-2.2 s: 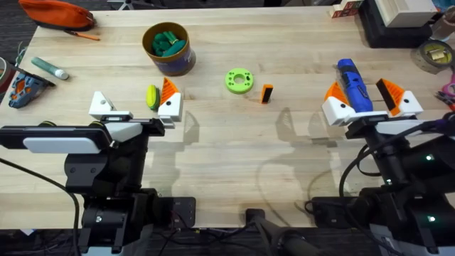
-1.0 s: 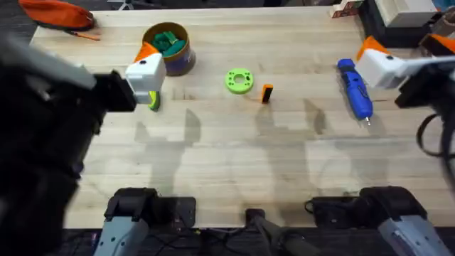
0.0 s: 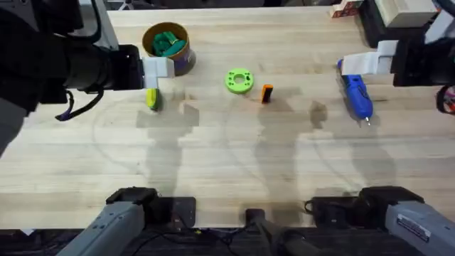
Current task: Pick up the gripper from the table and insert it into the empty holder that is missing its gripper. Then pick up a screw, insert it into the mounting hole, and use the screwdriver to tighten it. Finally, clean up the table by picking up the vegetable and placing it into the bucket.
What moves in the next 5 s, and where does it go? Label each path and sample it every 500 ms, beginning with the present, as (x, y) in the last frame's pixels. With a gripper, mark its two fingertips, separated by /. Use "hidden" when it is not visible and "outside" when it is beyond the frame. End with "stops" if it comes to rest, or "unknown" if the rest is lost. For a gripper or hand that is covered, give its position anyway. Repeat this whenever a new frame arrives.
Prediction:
left gripper: (100, 74)/(164, 74) (104, 90)/(158, 93) (122, 95)/(157, 102) (134, 94)/(153, 102) (130, 93)/(161, 99) (131, 96)/(162, 102) (136, 93)/(151, 102) (124, 85)/(152, 93) (99, 72)/(158, 75) (82, 77)/(157, 76) (81, 90)/(156, 86)

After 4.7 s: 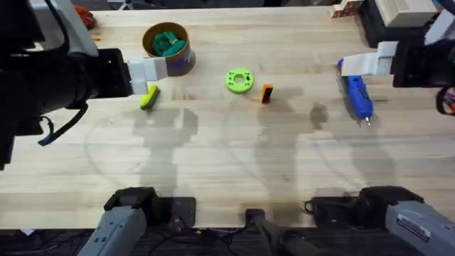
left gripper: (80, 82)/(155, 79) (82, 95)/(157, 91) (62, 27)/(163, 26) (91, 24)/(188, 38) (131, 59)/(209, 83) (157, 76)/(223, 109) (180, 93)/(233, 136) (190, 100)/(237, 148) (192, 102)/(238, 153) (192, 102)/(238, 152) (191, 101)/(238, 149)

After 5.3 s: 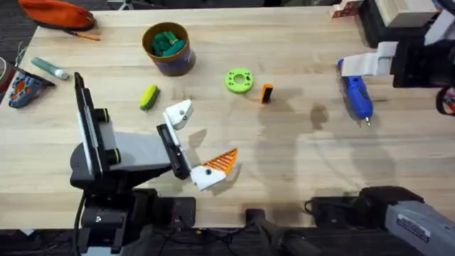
right gripper: (352, 72)/(415, 70) (352, 72)/(415, 70) (316, 78)/(373, 77) (280, 84)/(330, 84) (244, 90)/(288, 91) (246, 87)/(287, 87) (251, 94)/(286, 96) (256, 98)/(284, 99) (260, 96)/(282, 96) (263, 95)/(275, 96) (264, 95)/(271, 96)

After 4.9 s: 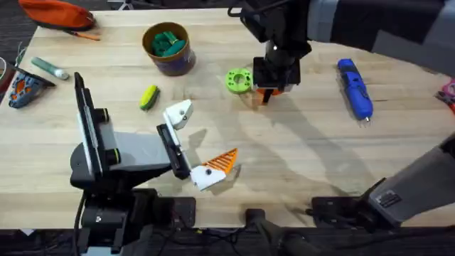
orange gripper finger with black pad: (267, 94) (267, 94) (272, 75) (265, 49) (256, 42) (254, 48) (241, 67) (224, 88) (219, 100) (216, 105) (210, 105)
right gripper: (264, 95)/(271, 96) (264, 95)/(270, 95) (271, 75)/(278, 78) (263, 50)/(270, 54) (258, 41)/(262, 50) (260, 47)/(263, 57) (247, 67)/(250, 76) (228, 87)/(232, 94) (224, 98)/(228, 105) (222, 102)/(226, 110) (216, 103)/(220, 110)

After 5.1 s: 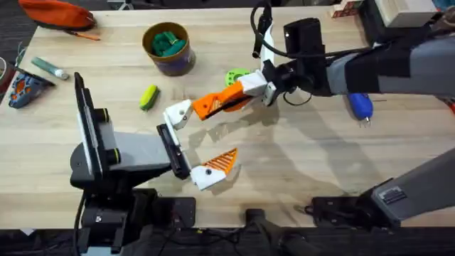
orange gripper finger with black pad: (209, 105) (206, 111) (205, 112) (205, 112) (203, 112) (203, 113) (202, 112) (200, 112) (199, 112) stops
right gripper: (215, 102)/(219, 110) (212, 107)/(216, 114) (211, 108)/(215, 116) (211, 108)/(215, 116) (209, 108)/(213, 116) (208, 108)/(212, 116) (207, 107)/(211, 114) (204, 106)/(209, 114) (203, 107)/(208, 116) stops

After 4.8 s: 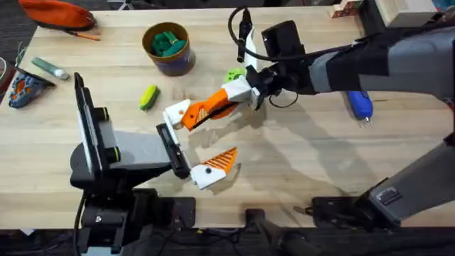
orange gripper finger with black pad: (197, 114) (196, 113) (193, 111) (191, 112) (188, 113) (188, 113) (186, 111) stops
left gripper: (189, 100)/(237, 147) (188, 100)/(236, 146) (187, 99)/(235, 144) (186, 98)/(235, 142) (185, 98)/(235, 141) (184, 98)/(234, 139) (182, 97)/(232, 136) (181, 97)/(232, 134) stops
right gripper: (200, 110)/(205, 118) (199, 109)/(203, 116) (196, 105)/(200, 112) (193, 107)/(197, 115) (191, 110)/(195, 117) (189, 109)/(193, 117) (186, 106)/(191, 114) (185, 105)/(189, 114) stops

